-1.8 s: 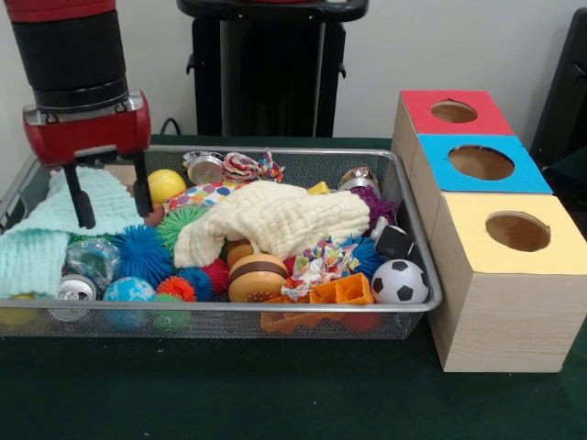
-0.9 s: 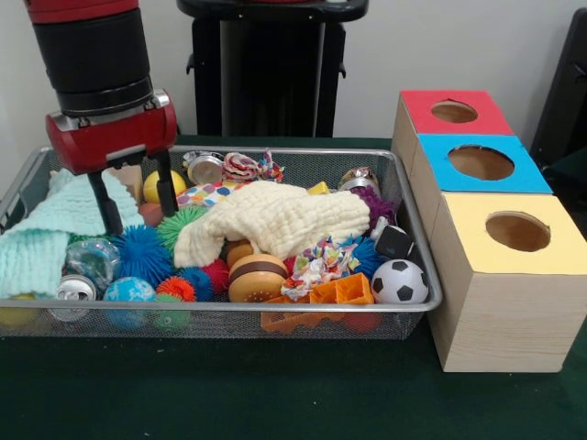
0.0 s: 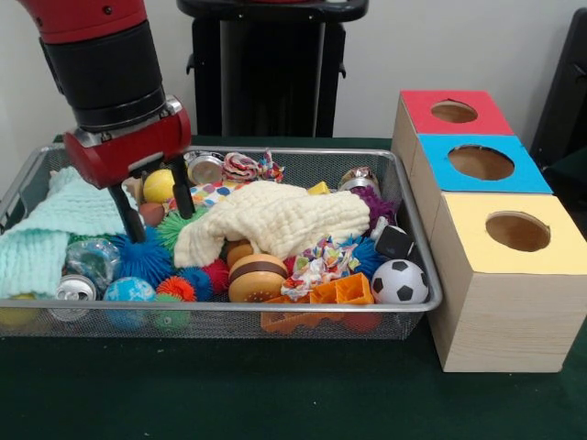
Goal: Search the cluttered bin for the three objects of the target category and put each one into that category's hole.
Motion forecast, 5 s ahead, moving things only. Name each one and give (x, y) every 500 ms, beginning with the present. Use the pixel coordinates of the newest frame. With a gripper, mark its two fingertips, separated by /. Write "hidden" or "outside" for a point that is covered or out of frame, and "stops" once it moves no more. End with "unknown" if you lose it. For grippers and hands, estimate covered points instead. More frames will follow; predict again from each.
gripper: (178, 222)/(143, 241) (160, 225)/(127, 247) (110, 231)/(75, 252) (86, 235)/(50, 256) (87, 237)/(52, 258) (102, 245)/(69, 268) (127, 256)/(96, 279) (159, 266)/(132, 291) (171, 271)/(145, 295) (163, 270)/(137, 294) (129, 264)/(100, 287)

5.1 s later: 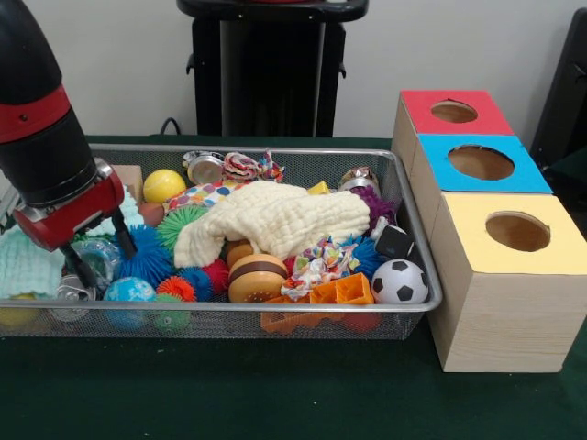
crushed clear plastic bottle: (93, 261) (91, 263) (91, 264) (90, 264) (88, 265) (88, 265) (84, 261) (70, 248) (61, 224) (70, 198) (81, 184)
mint green cloth: (61, 229) (61, 230) (61, 230) (60, 230) (60, 229) (60, 229) (58, 228) (54, 223) stops
gripper: (123, 263)/(95, 285) (112, 261)/(85, 282) (112, 260)/(85, 281) (112, 260)/(84, 282) (102, 269)/(96, 274) (102, 270)/(96, 274) (96, 265)/(90, 270) (79, 247)/(73, 251) (71, 222)/(64, 226) (81, 199)/(74, 203) (94, 185)/(87, 189)

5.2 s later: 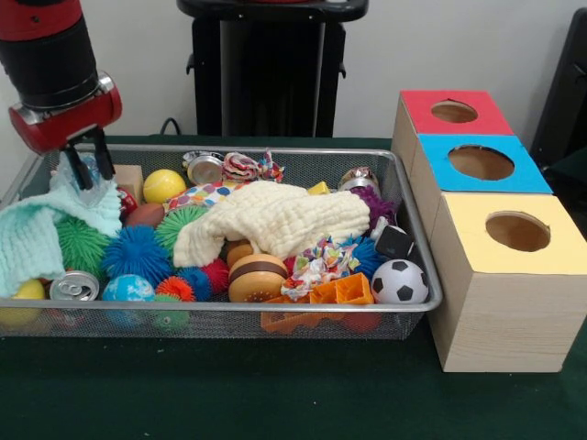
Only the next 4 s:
crushed clear plastic bottle: (85, 180) (109, 163) (151, 149) (186, 142) (210, 140) (238, 134) (282, 129) (333, 124) (374, 118)
gripper: (94, 185)/(87, 189) (114, 172)/(107, 175) (153, 157)/(146, 160) (189, 147)/(182, 149) (212, 149)/(205, 151) (236, 144)/(229, 146) (280, 140)/(273, 141) (329, 136)/(322, 137) (372, 131)/(365, 132)

